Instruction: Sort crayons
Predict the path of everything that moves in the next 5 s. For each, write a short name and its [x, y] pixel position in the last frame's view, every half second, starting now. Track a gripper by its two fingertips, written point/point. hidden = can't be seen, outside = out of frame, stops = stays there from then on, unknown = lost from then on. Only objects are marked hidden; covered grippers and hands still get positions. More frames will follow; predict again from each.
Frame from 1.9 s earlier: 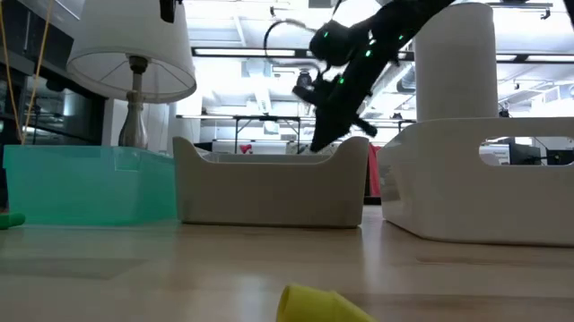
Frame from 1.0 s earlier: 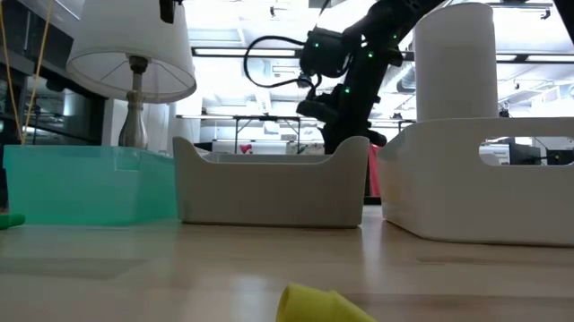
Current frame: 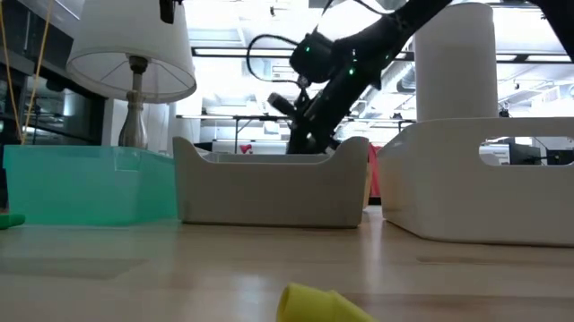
robot's left gripper: outside outside outside outside [222, 8]/outside outside outside outside outside outside outside
robot's right gripper: [284, 165]/[284, 165] [280, 185]/[280, 185] [268, 186]/[268, 186] [288, 132]/[288, 132] [354, 48]/[354, 48] outside outside [368, 2]/[368, 2] [368, 6]/[368, 6] [368, 11]/[368, 11] [368, 12]/[368, 12]

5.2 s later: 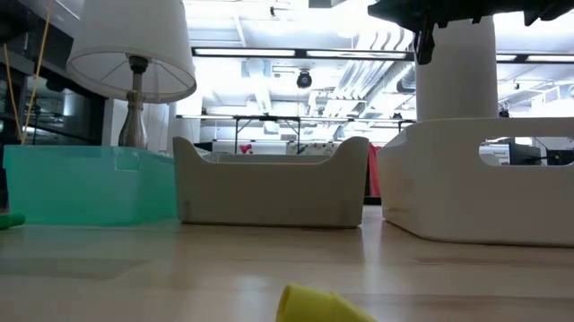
dark green crayon: hidden [222, 18] [190, 56] [158, 95] [133, 125] hidden hidden hidden hidden hidden hidden
robot's left gripper: outside [234, 0]/[234, 0] outside [243, 3]/[243, 3] [145, 141]/[145, 141] [149, 183]/[149, 183] [122, 185]/[127, 183] [203, 77]/[211, 65] outside outside outside
robot's right gripper: [368, 12]/[368, 12] [368, 11]/[368, 11] outside outside [356, 2]/[356, 2] [356, 11]/[356, 11] [357, 13]/[357, 13] [357, 7]/[357, 7] outside outside outside

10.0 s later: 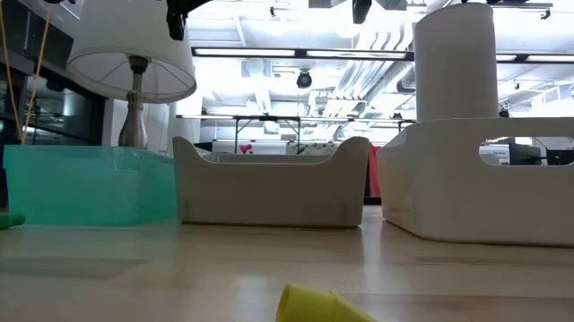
robot's left gripper: outside outside outside outside outside outside outside outside outside [180, 101]/[189, 97] [157, 174]/[166, 175]
robot's right gripper: outside [290, 26]/[290, 26] [289, 153]/[289, 153] [292, 177]/[293, 177] [287, 176]/[291, 177] [276, 124]/[286, 133] [330, 34]/[336, 50] outside outside outside outside/[343, 1]

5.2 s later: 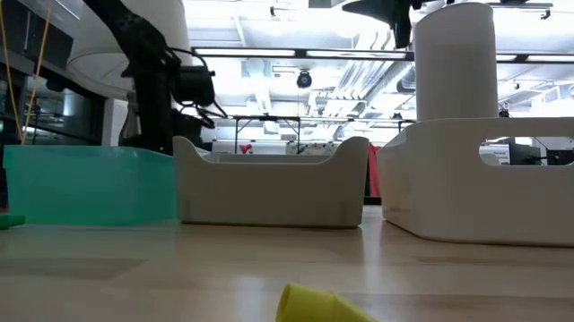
robot's left gripper: [163, 186]/[171, 187] [159, 202]/[166, 205] [162, 207]/[169, 209] [160, 212]/[161, 212] [186, 159]/[186, 159] [223, 10]/[223, 10] outside outside [131, 115]/[131, 115] [120, 182]/[120, 182] [111, 209]/[111, 209]
robot's right gripper: outside/[343, 6] outside/[343, 10] outside/[344, 13] outside/[344, 13] outside/[344, 13] outside/[343, 9] outside outside outside outside outside/[338, 3]

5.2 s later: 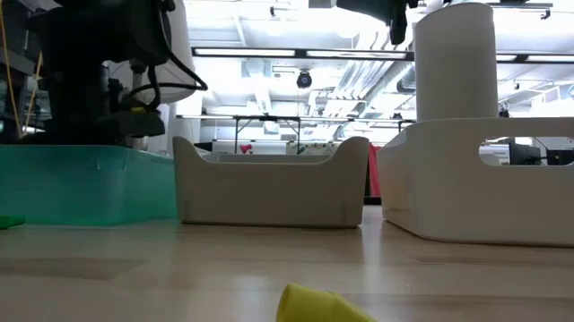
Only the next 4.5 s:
robot's left gripper: [106, 212]/[106, 212] [106, 211]/[113, 211] [118, 178]/[135, 172] outside outside outside outside [199, 155]/[205, 155] [187, 187]/[192, 190] [182, 201]/[187, 204]
robot's right gripper: outside/[337, 3] outside/[337, 3] outside/[337, 4] outside outside stops

